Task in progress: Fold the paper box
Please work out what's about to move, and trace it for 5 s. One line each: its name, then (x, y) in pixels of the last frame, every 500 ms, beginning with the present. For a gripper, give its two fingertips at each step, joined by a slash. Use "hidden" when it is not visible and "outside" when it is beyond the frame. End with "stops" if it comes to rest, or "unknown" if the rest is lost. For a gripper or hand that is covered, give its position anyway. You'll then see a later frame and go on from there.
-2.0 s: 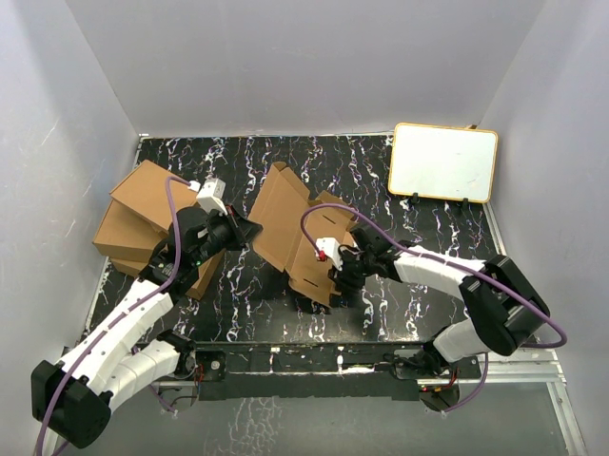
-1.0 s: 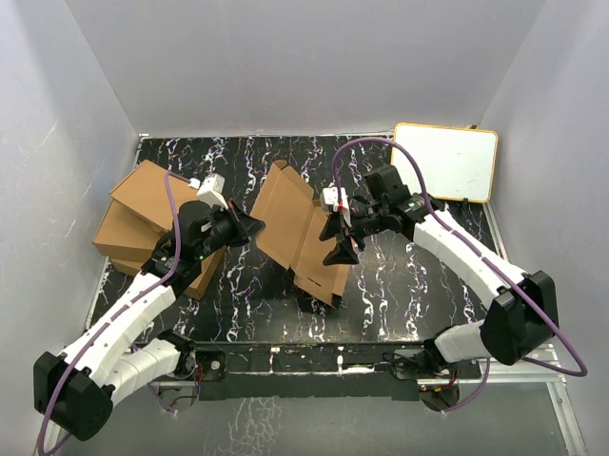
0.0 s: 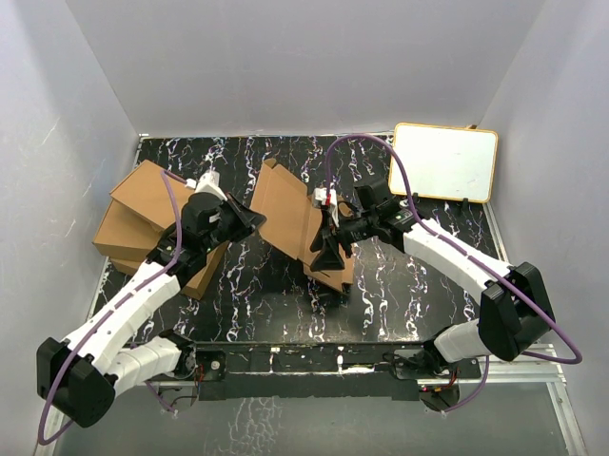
brown cardboard box: (305, 226) (314, 230) (314, 230) (314, 229) (314, 227) (313, 223) (315, 225) (316, 231) (318, 232) (320, 230) (324, 232)
robot's left gripper: (264, 216)/(264, 216) (271, 220)/(271, 219) (271, 220)/(272, 219) (271, 219)/(272, 218) (276, 217)/(277, 216) (275, 208)/(275, 208) (283, 201)/(283, 202) (284, 202)/(285, 203) (286, 203)/(286, 204) (289, 203)/(290, 204) (296, 210)/(296, 210)
robot's right gripper: (309, 267)/(310, 250) (311, 270)/(314, 253) (313, 267)/(316, 253) (310, 268)/(314, 257) (311, 256)/(315, 249) (339, 235)/(347, 214) (366, 222)/(377, 198) (364, 232)/(374, 207) (363, 223)/(370, 208) (365, 214)/(365, 213) (367, 216)/(367, 215)

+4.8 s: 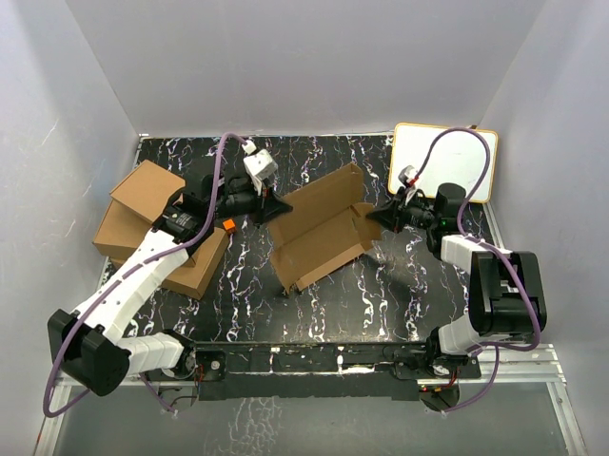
robot's left gripper: (294, 207)/(294, 207) (298, 217)/(298, 217) (295, 215)/(295, 215) (292, 193)/(293, 194) (292, 196)/(292, 196) (294, 190)/(294, 190) (296, 203)/(296, 204) (294, 209)/(294, 209) stops
robot's right gripper: (366, 213)/(367, 212) (367, 222)/(368, 221) (366, 223)/(367, 222) (364, 216)/(366, 213) (357, 214)/(359, 212) (358, 200)/(358, 199) (357, 213)/(357, 212) (357, 217)/(358, 216) (357, 224)/(359, 220) (369, 227)/(372, 215) (385, 224)/(386, 209)

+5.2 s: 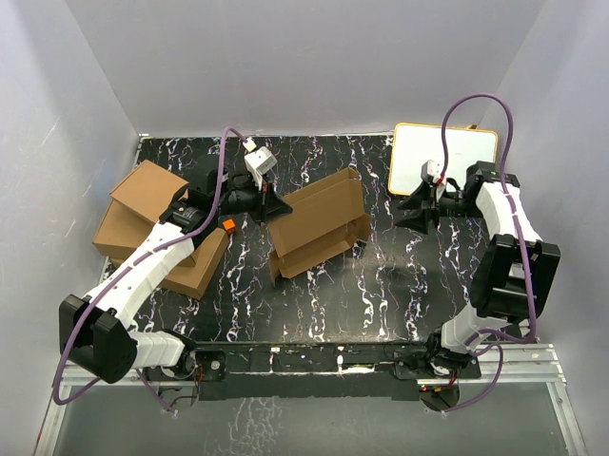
robot's left gripper: (292, 208)/(293, 208) (292, 208)/(293, 209) (292, 208)/(293, 209) (292, 209)/(292, 210) (292, 208)/(292, 209) (292, 209)/(292, 209) (292, 209)/(292, 209) (292, 209)/(292, 209) (292, 209)/(292, 209) (290, 207)/(290, 207) (270, 196)/(284, 201)
robot's right gripper: (394, 222)/(396, 207) (396, 218)/(399, 204) (398, 207)/(404, 196) (377, 214)/(380, 208) (363, 223)/(365, 211) (356, 236)/(355, 225) (350, 236)/(350, 223) (344, 234)/(346, 223) (341, 228)/(342, 221) (341, 222)/(342, 220) (346, 219)/(347, 217)

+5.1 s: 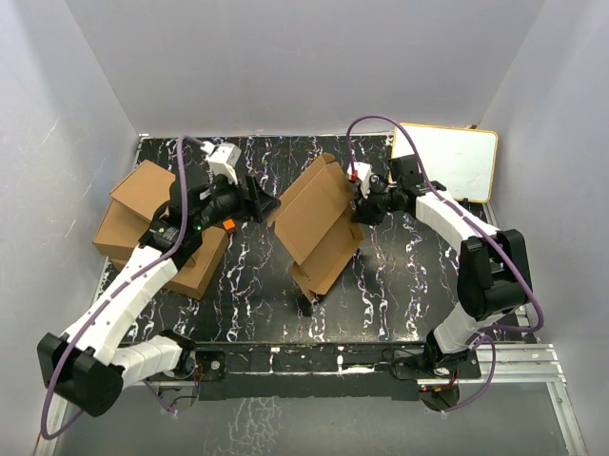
brown cardboard box: (319, 224) (335, 235) (342, 246) (345, 257) stops
robot's left gripper: (261, 196)/(280, 200) (248, 225)/(266, 222) (259, 241)/(274, 231) (276, 261)/(294, 251) (284, 272)/(303, 259) (290, 277)/(308, 263) (298, 272)/(313, 257) (306, 258)/(307, 257) stops
robot's right gripper: (352, 219)/(352, 218) (375, 228)/(376, 226) (381, 239)/(383, 237) (382, 246)/(384, 244) (382, 248)/(385, 245) (387, 247)/(388, 245) (386, 246)/(387, 245) (385, 246)/(387, 245) (390, 245)/(391, 244) (388, 251)/(393, 245) (390, 257)/(398, 248)

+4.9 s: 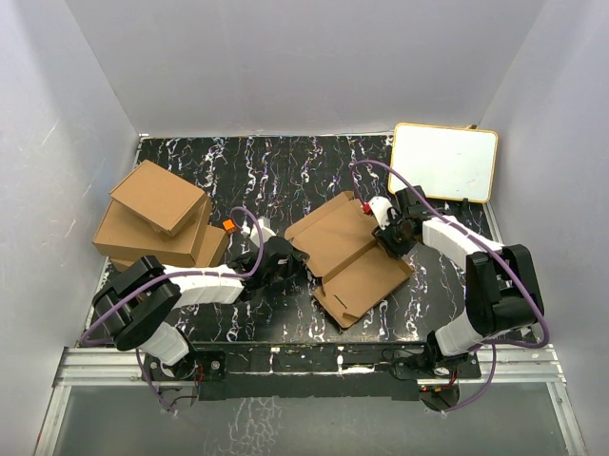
brown cardboard box: (348, 258) (348, 257) (349, 254) (349, 251) (350, 249) (351, 247) (353, 246) (354, 246) (355, 249) (355, 252) (351, 252)
robot's left gripper: (306, 254)/(306, 253) (306, 252)/(306, 251) (308, 248)/(309, 248) (308, 247)/(309, 247) (309, 238)/(310, 238) (294, 221)/(308, 219) (288, 247)/(300, 244) (294, 251)/(305, 248) (293, 250)/(304, 245) (296, 249)/(305, 240) (309, 240)/(310, 239)
robot's right gripper: (390, 255)/(397, 247) (395, 262)/(402, 254) (394, 259)/(399, 253) (389, 252)/(395, 246) (382, 245)/(395, 234) (388, 232)/(402, 220) (386, 239)/(402, 232) (388, 248)/(401, 243) (393, 247)/(397, 246) stops

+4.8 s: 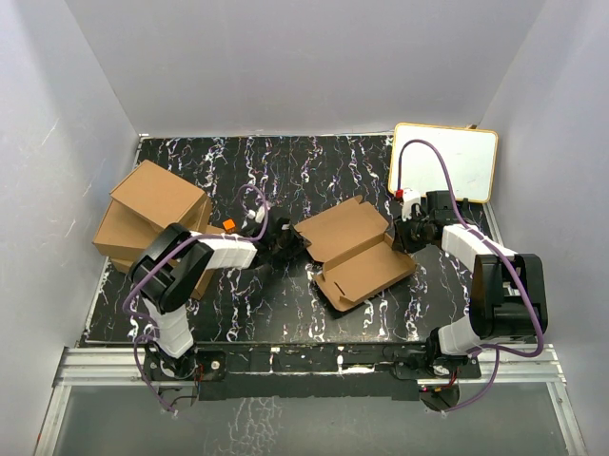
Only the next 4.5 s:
brown cardboard box: (355, 252) (345, 253) (334, 243) (332, 244) (332, 244) (334, 245) (334, 241) (336, 244) stops
robot's left gripper: (308, 243)/(309, 242) (306, 230)/(307, 229) (303, 213)/(303, 213) (301, 216)/(301, 216) (305, 213)/(305, 213) (307, 214)/(308, 214) (296, 216)/(305, 220) (262, 238)/(274, 238) (275, 243)/(283, 242) (281, 247)/(288, 246)
robot's right gripper: (393, 248)/(396, 246) (388, 244)/(404, 237) (387, 224)/(403, 211) (381, 230)/(392, 215) (375, 233)/(380, 225) (375, 230)/(377, 228) stops

